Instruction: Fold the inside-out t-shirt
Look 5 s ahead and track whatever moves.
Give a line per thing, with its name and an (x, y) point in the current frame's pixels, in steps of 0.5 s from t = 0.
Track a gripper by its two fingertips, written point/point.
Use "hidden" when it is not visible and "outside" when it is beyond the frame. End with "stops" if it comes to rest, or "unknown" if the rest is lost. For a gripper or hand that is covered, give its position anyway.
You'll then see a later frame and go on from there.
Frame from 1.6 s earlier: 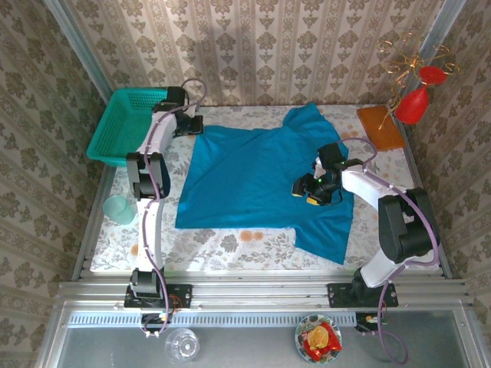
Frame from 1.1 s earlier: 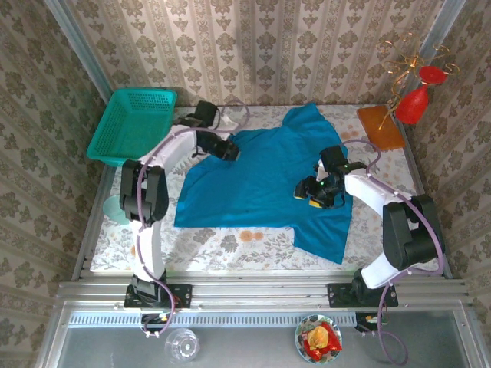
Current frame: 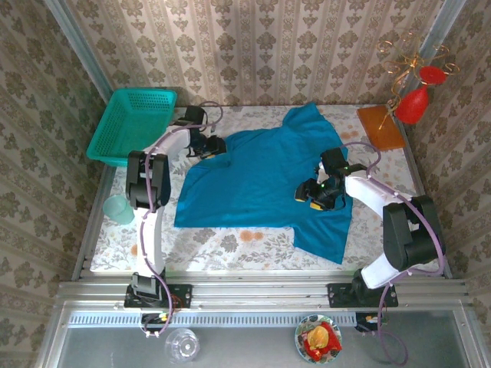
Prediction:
robot's left gripper: (215, 155)/(224, 152) (222, 156)/(228, 154) (208, 123)/(209, 123) (184, 118)/(197, 123) (194, 156)/(205, 157) (181, 204)/(192, 202) (167, 220)/(178, 214) (172, 225)/(181, 220) (175, 227)/(175, 227) (168, 223)/(168, 222) (175, 197)/(176, 197)
robot's right gripper: (298, 199)/(311, 205) (298, 199)/(311, 205) (298, 199)/(311, 205) (302, 200)/(316, 205) (325, 213)/(338, 221) (332, 248)/(341, 256) (334, 256)/(339, 264) (335, 258)/(337, 261) (336, 254)/(336, 255) (355, 250)/(356, 250) (341, 208)/(342, 208)

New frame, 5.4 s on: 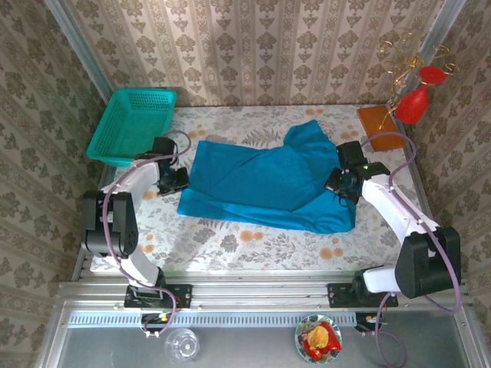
blue t-shirt: (273, 184) (274, 182) (274, 182) (266, 185) (263, 187) (260, 189) stops
robot's left gripper: (183, 188)/(183, 188) (184, 180)/(186, 179) (190, 194)/(191, 194) (185, 210)/(185, 210) (179, 220)/(179, 220) (178, 221)/(179, 220) (178, 221)/(179, 221) (177, 221)/(178, 221) stops
robot's right gripper: (336, 188)/(337, 189) (338, 180)/(340, 181) (332, 184)/(348, 191) (336, 201)/(353, 208) (327, 205)/(334, 208) (307, 204)/(316, 207) (298, 214)/(306, 219) (296, 199)/(296, 199) (285, 177)/(294, 181) (324, 198)/(335, 201) (338, 216)/(339, 216)

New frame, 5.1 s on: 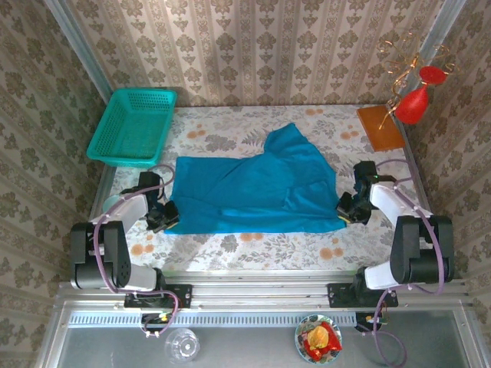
blue t-shirt: (259, 190) (261, 192) (262, 193) (262, 193) (262, 193) (262, 193) (262, 193) (262, 193) (262, 194) (264, 196) (266, 201)
robot's left gripper: (174, 223)/(175, 223) (172, 211)/(174, 210) (178, 224)/(179, 223) (182, 213)/(183, 212) (181, 221)/(182, 220) (180, 223)/(180, 223) (179, 223)/(180, 223) (178, 218)/(179, 218) (178, 222)/(179, 221) (175, 222)/(176, 221) (181, 220)/(182, 219)
robot's right gripper: (342, 217)/(343, 218) (334, 201)/(341, 206) (320, 213)/(330, 221) (295, 185)/(305, 189) (290, 189)/(298, 191) (296, 191)/(296, 191) (300, 186)/(301, 186) (303, 183)/(315, 187) (326, 213)/(346, 228) (336, 208)/(352, 226) (317, 206)/(331, 223)

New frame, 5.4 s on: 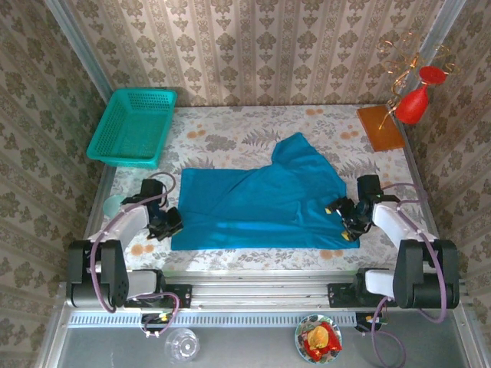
blue t-shirt: (268, 204) (268, 204) (268, 204) (268, 204) (268, 204) (268, 204) (268, 204) (268, 204) (268, 204) (268, 197) (268, 190)
robot's left gripper: (179, 230)/(180, 229) (176, 177)/(182, 175) (180, 170)/(187, 170) (182, 170)/(187, 170) (181, 169)/(187, 169) (180, 172)/(186, 172) (185, 172)/(186, 172) (186, 171)/(186, 171) (186, 171)/(187, 171) (183, 160)/(183, 160) (180, 156)/(181, 156)
robot's right gripper: (329, 213)/(342, 232) (325, 179)/(338, 190) (319, 174)/(331, 183) (317, 167)/(329, 175) (308, 158)/(320, 164) (307, 156)/(319, 161) (305, 147)/(317, 150) (297, 137)/(306, 136) (300, 136)/(305, 136) (312, 131)/(312, 131) (328, 120)/(329, 120)

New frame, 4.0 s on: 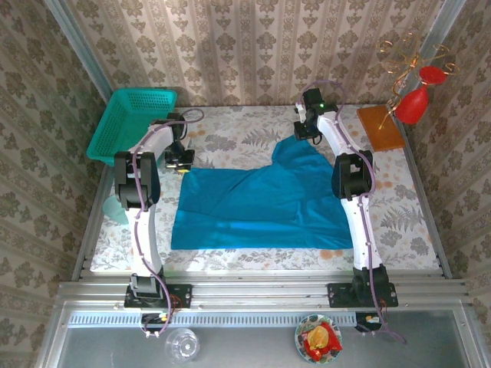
blue t-shirt: (268, 204) (268, 197) (268, 190) (265, 192) (265, 203) stops
robot's left gripper: (186, 171)/(187, 171) (183, 160)/(184, 160) (180, 156)/(181, 156) (178, 150)/(178, 150) (172, 173)/(173, 173) (170, 193)/(176, 191) (199, 173)/(203, 173) (213, 197)/(215, 197) (216, 187)/(219, 187) (245, 182)/(251, 183) (295, 200)/(303, 203)
robot's right gripper: (300, 136)/(305, 135) (311, 131)/(312, 131) (328, 120)/(329, 120) (333, 145)/(333, 145) (343, 185)/(344, 185) (346, 200)/(355, 204) (310, 181)/(320, 182) (308, 189)/(310, 189) (297, 219)/(308, 220) (328, 204)/(340, 208) (332, 221)/(335, 222)

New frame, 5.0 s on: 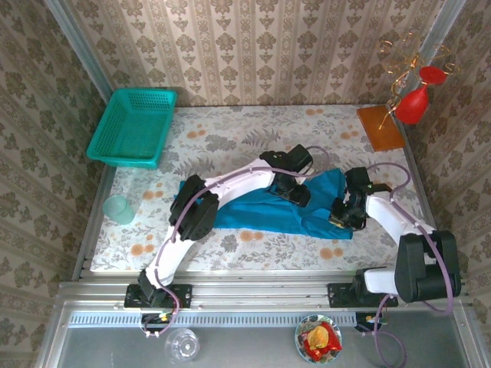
blue t-shirt: (267, 205) (267, 205) (267, 205) (267, 205) (267, 205) (280, 207) stops
robot's left gripper: (295, 200)/(303, 203) (280, 217)/(287, 221) (263, 194)/(269, 195) (210, 188)/(217, 187) (176, 191)/(183, 188) (177, 190)/(184, 186) (189, 197)/(196, 193) (192, 209)/(197, 206) (191, 210)/(197, 206) (193, 207)/(195, 206) (197, 165)/(197, 165)
robot's right gripper: (332, 221)/(335, 222) (332, 222)/(341, 228) (335, 224)/(336, 225) (340, 218)/(348, 223) (311, 208)/(320, 214) (332, 209)/(340, 218) (334, 208)/(343, 216) (329, 199)/(338, 206) stops

